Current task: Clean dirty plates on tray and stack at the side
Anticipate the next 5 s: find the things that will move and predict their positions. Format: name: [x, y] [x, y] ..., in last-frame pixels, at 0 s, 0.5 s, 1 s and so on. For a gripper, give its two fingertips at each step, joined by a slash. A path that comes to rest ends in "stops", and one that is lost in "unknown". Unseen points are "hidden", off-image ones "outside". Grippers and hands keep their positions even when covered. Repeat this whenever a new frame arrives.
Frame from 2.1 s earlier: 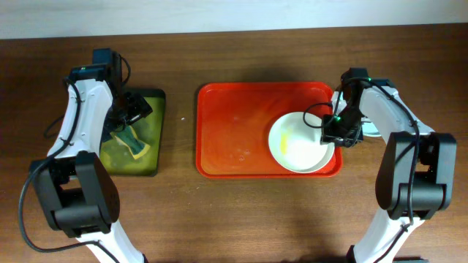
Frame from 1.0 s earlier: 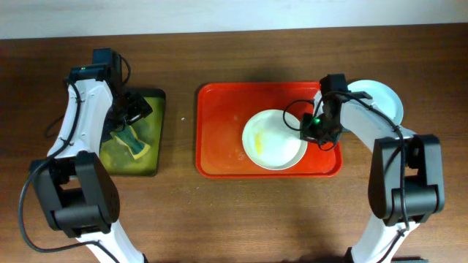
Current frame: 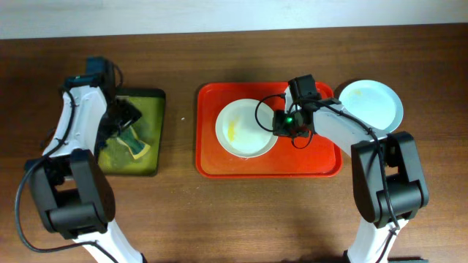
white plate: [247, 128] [247, 128] [247, 128] [245, 129] [239, 133] [241, 134] [239, 135] [238, 135] stops
green and yellow sponge: [132, 142] [133, 145] [134, 148] [148, 123] [205, 131] [232, 138] [228, 139] [236, 141] [221, 145] [210, 135] [198, 124]
robot's left gripper: [107, 144]/[131, 122] [123, 141]/[139, 129] [128, 143]/[128, 143] [135, 115]/[135, 115] [208, 117]/[208, 117] [233, 126]/[233, 126] [226, 127]/[226, 127] [240, 134]/[240, 134] [212, 133]/[212, 133] [232, 127]/[232, 127] [208, 120]/[208, 120]
robot's right gripper: [276, 130]/[277, 130] [275, 130]/[277, 130] [275, 129]/[277, 130] [274, 128]/[275, 129] [266, 130]/[267, 130] [269, 131]/[269, 131] [267, 131]/[267, 131] stops

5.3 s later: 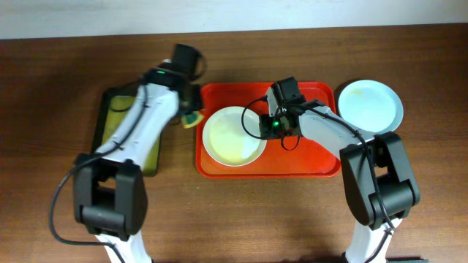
white plate: [235, 136] [235, 136] [244, 131] [254, 113] [257, 92] [305, 84] [350, 93] [369, 104] stops
green and yellow sponge: [192, 118] [158, 133] [137, 140] stops
robot's left gripper: [186, 106]/[186, 106] [130, 132]/[134, 129] [112, 131]/[143, 112] stops
robot's right gripper: [265, 131]/[265, 131] [265, 131]/[265, 131] [267, 131]/[268, 131] [277, 97]/[277, 97] [246, 74]/[246, 74] [304, 81]/[304, 80] [398, 115]/[398, 115] [408, 117]/[411, 120] [380, 115]/[395, 132] [335, 147]/[369, 160] [328, 155]/[363, 166]

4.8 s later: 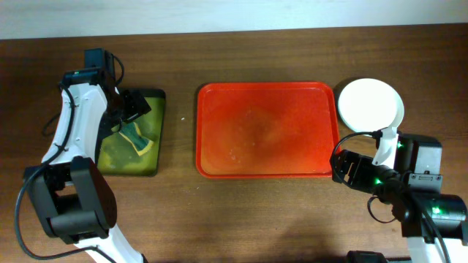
robot's left gripper: [113, 131]/[144, 112] [114, 131]/[144, 112] [114, 131]/[144, 112] [113, 131]/[144, 112] [113, 131]/[144, 112] [113, 131]/[144, 112] [113, 131]/[144, 112] [113, 131]/[144, 112] [89, 130]/[125, 107] [108, 159]/[152, 154] [112, 166]/[156, 166]
robot's right gripper: [330, 155]/[365, 165] [330, 154]/[366, 164] [318, 162]/[355, 152] [318, 164]/[357, 152] [321, 158]/[360, 151] [323, 160]/[361, 155] stops

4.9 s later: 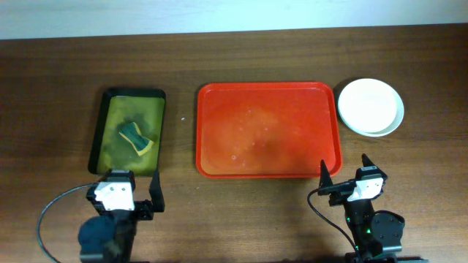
robot's left gripper: [113, 170]/[156, 170] [114, 161]/[156, 160] [112, 170]/[150, 163] [114, 169]/[153, 164] stops

